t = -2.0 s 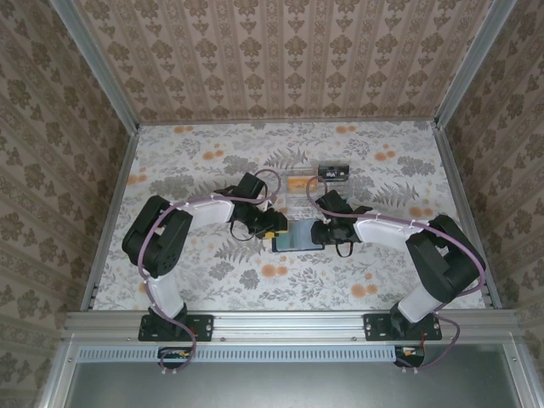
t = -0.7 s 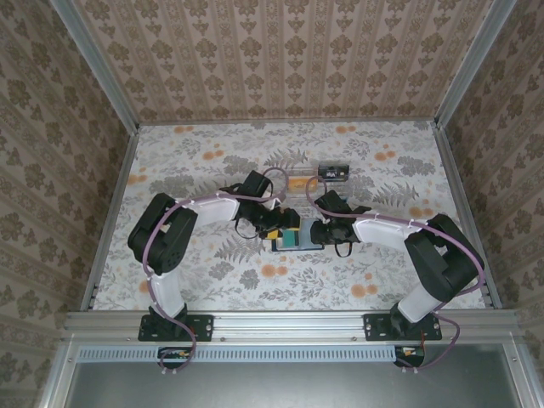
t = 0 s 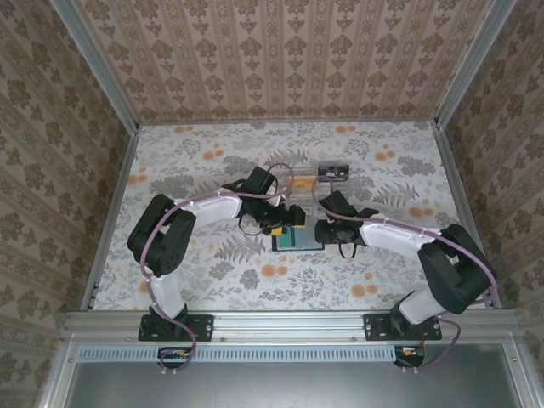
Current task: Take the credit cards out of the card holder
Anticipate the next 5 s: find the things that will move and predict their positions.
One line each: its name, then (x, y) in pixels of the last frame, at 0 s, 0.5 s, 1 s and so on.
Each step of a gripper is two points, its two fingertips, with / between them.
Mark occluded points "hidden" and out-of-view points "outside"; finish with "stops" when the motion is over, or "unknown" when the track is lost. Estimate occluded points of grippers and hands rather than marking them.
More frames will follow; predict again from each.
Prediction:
teal credit card: (286, 235) (286, 235) (286, 235) (287, 235) (287, 235) (288, 235) (290, 235) (292, 234) (313, 232) (326, 220) (325, 202)
robot's left gripper: (286, 232)/(304, 226) (272, 232)/(279, 230) (276, 235)/(276, 235) (277, 238)/(277, 238) (277, 238)/(277, 238) (277, 238)/(277, 238) (277, 238)/(277, 238) (277, 238)/(277, 238) (277, 238)/(277, 238) (275, 236)/(277, 236) (255, 207)/(276, 200)
robot's right gripper: (320, 234)/(331, 234) (308, 223)/(315, 223) (295, 231)/(300, 232) (295, 234)/(300, 235) (296, 234)/(297, 235) (304, 232)/(304, 232) (296, 233)/(300, 235) (299, 233)/(300, 233) (320, 230)/(320, 230) (333, 214)/(334, 214) (330, 203)/(330, 203)

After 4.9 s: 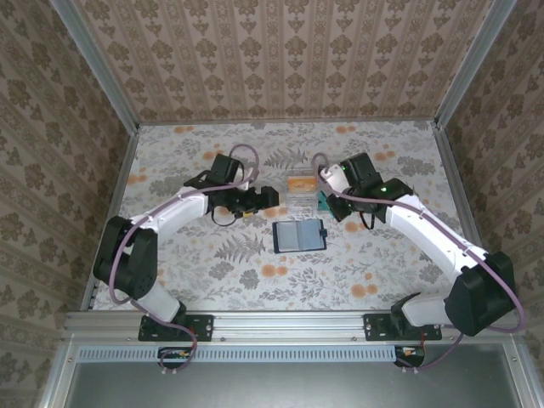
robot's left gripper: (258, 211)/(278, 204) (248, 205)/(268, 197) (245, 205)/(265, 196) (243, 206)/(263, 197) (242, 206)/(262, 197) (242, 207)/(262, 198) (250, 212)/(270, 204) (273, 226)/(283, 222) (284, 236)/(292, 233) (289, 238)/(298, 236) (235, 192)/(261, 187)
robot's right gripper: (331, 202)/(331, 202) (332, 198)/(332, 198) (333, 200)/(333, 199) (331, 204)/(331, 204) (331, 203)/(332, 197) (331, 196)/(333, 189) (330, 201)/(336, 193) (326, 224)/(333, 222) (326, 232)/(334, 231) (326, 230)/(335, 229) (345, 208)/(374, 210)

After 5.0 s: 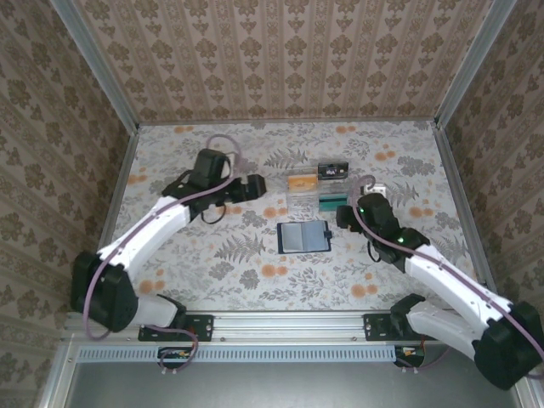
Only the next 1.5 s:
robot's left gripper: (237, 193)/(263, 188) (161, 203)/(193, 196) (153, 205)/(182, 199) (162, 195)/(191, 194)
robot's right gripper: (344, 209)/(373, 210) (376, 198)/(409, 203) (378, 190)/(409, 195) (368, 189)/(398, 191)

